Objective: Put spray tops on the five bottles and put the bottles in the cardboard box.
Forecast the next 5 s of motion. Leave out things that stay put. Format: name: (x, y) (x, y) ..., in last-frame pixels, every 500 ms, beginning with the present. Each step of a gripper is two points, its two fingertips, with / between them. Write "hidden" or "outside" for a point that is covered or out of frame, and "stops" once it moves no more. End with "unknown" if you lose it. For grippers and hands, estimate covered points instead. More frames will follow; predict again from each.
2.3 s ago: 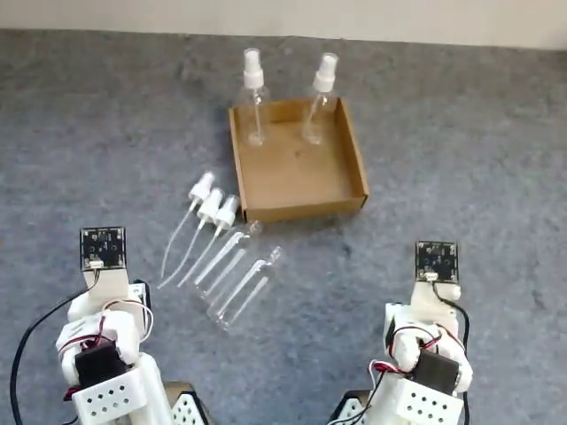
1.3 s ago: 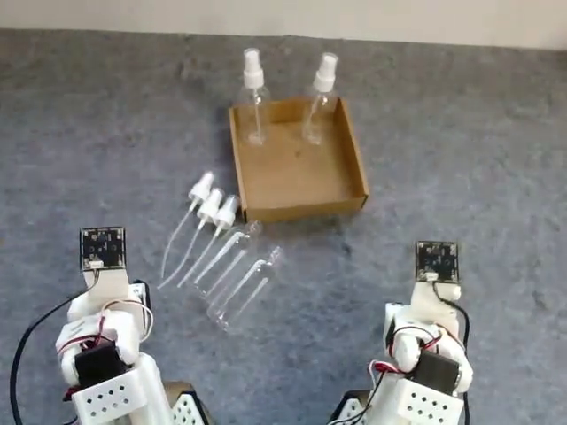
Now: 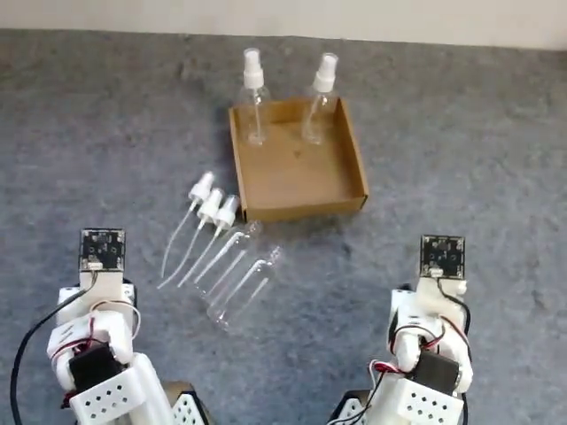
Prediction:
white spray top with tube: (188, 220) (188, 220) (188, 220) (188, 220) (188, 220) (188, 220) hidden hidden hidden hidden (136, 241)
left gripper: (105, 301)/(115, 301) (101, 262)/(113, 264) (97, 224)/(110, 227) (123, 200)/(136, 209) (129, 197)/(142, 206) (165, 187)/(180, 198) (178, 185)/(194, 197) (183, 186)/(200, 198) (176, 188)/(195, 198) (155, 190)/(176, 198) (143, 195)/(163, 202)
right gripper: (405, 286)/(416, 289) (416, 283)/(428, 286) (427, 280)/(439, 283) (421, 274)/(436, 275) (406, 282)/(430, 280) (437, 276)/(465, 269) (446, 275)/(475, 266) stops

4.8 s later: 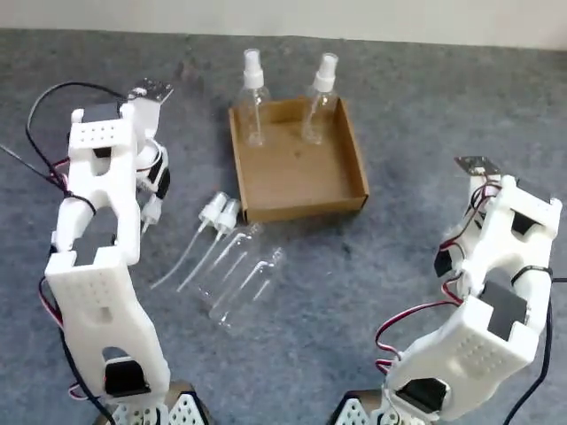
white spray top with tube: (136, 241) (136, 241) (127, 237) hidden hidden hidden (150, 227) (139, 197) (146, 184) (175, 196) (204, 209)
clear plastic bottle: hidden hidden hidden hidden hidden hidden hidden (251, 270) (250, 271) (248, 271) (245, 259)
left gripper: (142, 191)/(164, 198) (144, 201)/(162, 208) (136, 204)/(154, 211) (140, 240)/(158, 247) (144, 246)/(161, 251) (144, 246)/(161, 251) (137, 206)/(157, 207) (100, 158)/(125, 145) (99, 150)/(127, 132) (136, 163)/(166, 148) (170, 179)/(200, 168)
right gripper: (444, 275)/(474, 265) (444, 275)/(474, 265) (442, 271)/(474, 261) (432, 255)/(471, 246) (432, 249)/(471, 241) (426, 253)/(462, 244) (364, 239)/(397, 227) (265, 261)/(296, 241) (222, 278)/(252, 255) (217, 275)/(247, 252) (215, 258)/(247, 235)

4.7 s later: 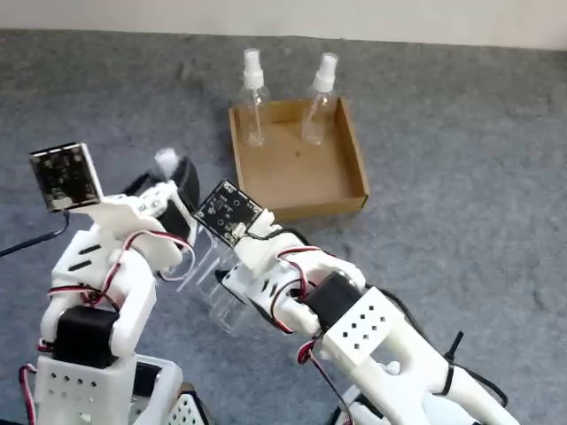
white spray top with tube: (192, 203) (213, 213) (218, 219) (229, 220) (245, 213) (252, 207) (252, 209) (253, 183) (253, 149) (250, 124) (241, 144)
clear plastic bottle: (247, 270) (244, 251) (243, 250) (246, 245) (254, 232) (262, 226) (262, 228) (260, 204) (257, 173) (252, 150) (239, 165)
left gripper: (156, 169)/(185, 157) (180, 186)/(210, 175) (188, 193)/(219, 187) (199, 199)/(234, 199) (202, 205)/(246, 210) (183, 191)/(231, 199) (164, 145)/(208, 153) (170, 159)/(214, 167) (182, 189)/(228, 197) (195, 210)/(242, 221) (210, 201)/(251, 218)
right gripper: (216, 274)/(246, 251) (214, 247)/(248, 224) (217, 254)/(250, 226) (224, 251)/(255, 218) (235, 235)/(266, 198) (237, 226)/(271, 192) (233, 224)/(270, 197) (232, 199)/(272, 177) (232, 169)/(275, 151) (228, 146)/(273, 131) (215, 158)/(261, 141)

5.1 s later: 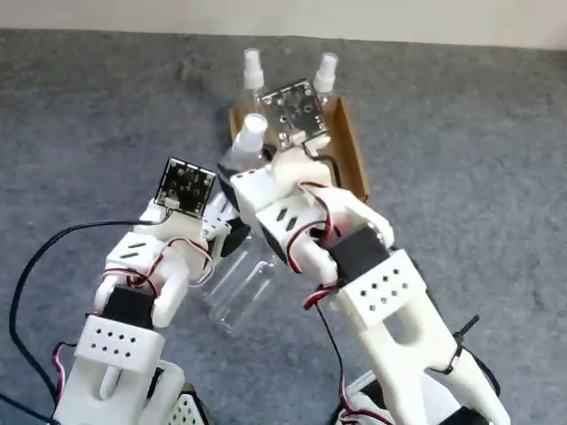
white spray top with tube: (245, 154) (259, 118) (258, 117) (259, 118) (260, 120) (260, 122) hidden hidden hidden (268, 129) (268, 129)
clear plastic bottle: (240, 171) (256, 135) (256, 135) (257, 137) (258, 138) (258, 140) hidden hidden hidden (265, 148) (265, 148)
left gripper: (211, 201)/(251, 219) (122, 185)/(134, 183) stops
right gripper: (219, 164)/(265, 146) (237, 122)/(277, 115) (237, 121)/(276, 115) (238, 124)/(277, 118) (239, 126)/(278, 120) (241, 130)/(282, 123) (241, 144)/(290, 132) (240, 136)/(290, 125) (232, 196)/(278, 188) (227, 252)/(267, 247) (226, 274)/(264, 273)

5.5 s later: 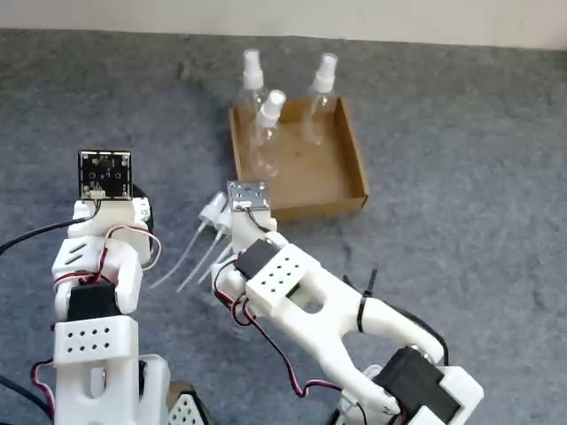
white spray top with tube: (214, 242) (214, 242) (214, 242) (214, 242) (214, 242) (214, 242) (214, 242) (214, 242) (207, 244) (199, 247) (199, 247)
clear plastic bottle: (249, 295) (281, 336) (298, 365) (296, 370) hidden hidden hidden (463, 252) stops
left gripper: (122, 185)/(134, 183) (122, 185)/(134, 183) (122, 185)/(134, 183) (122, 185)/(134, 183) (122, 185)/(134, 183) (134, 188)/(147, 188) (155, 193)/(169, 197) (175, 198)/(191, 205) (186, 201)/(202, 210) (190, 204)/(207, 215) (193, 212)/(210, 223)
right gripper: (225, 297)/(260, 299) (317, 283)/(351, 285) (343, 277)/(376, 272) (291, 333)/(316, 311) (278, 372)/(299, 346) (311, 350)/(334, 327) (363, 308)/(390, 289) (415, 267)/(445, 252) (436, 251)/(468, 236) stops

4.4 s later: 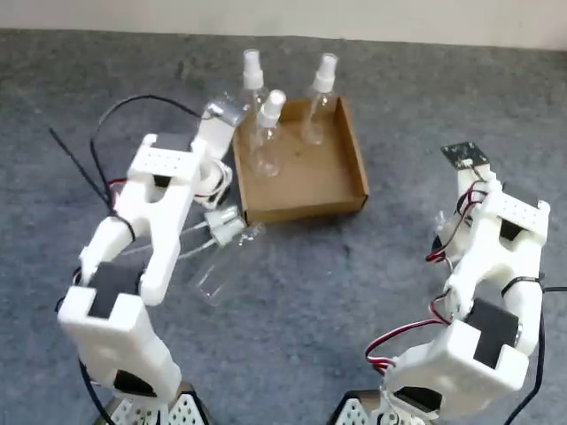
white spray top with tube: (186, 231) (186, 231) (169, 232) (152, 234) (152, 234) (149, 237) (150, 241) (152, 245) (145, 234) (134, 215) (117, 174)
clear plastic bottle: (463, 252) (463, 252) (463, 252) (464, 253) (464, 253) (464, 253) hidden hidden hidden hidden (291, 247)
left gripper: (190, 203)/(206, 213) (193, 210)/(209, 222) (181, 212)/(199, 222) (168, 209)/(188, 217) (168, 198)/(189, 205) (168, 203)/(188, 213) (162, 204)/(182, 212) (157, 205)/(176, 210) (142, 191)/(162, 195) (122, 167)/(144, 169) (84, 119)/(119, 111)
right gripper: (436, 251)/(468, 236) (436, 251)/(468, 236) (436, 251)/(468, 236) (436, 251)/(468, 237) (436, 252)/(468, 238) (437, 253)/(469, 239) (432, 261)/(464, 249) (426, 269)/(460, 260) (416, 255)/(449, 247) (402, 227)/(435, 220) (278, 252)/(305, 228)

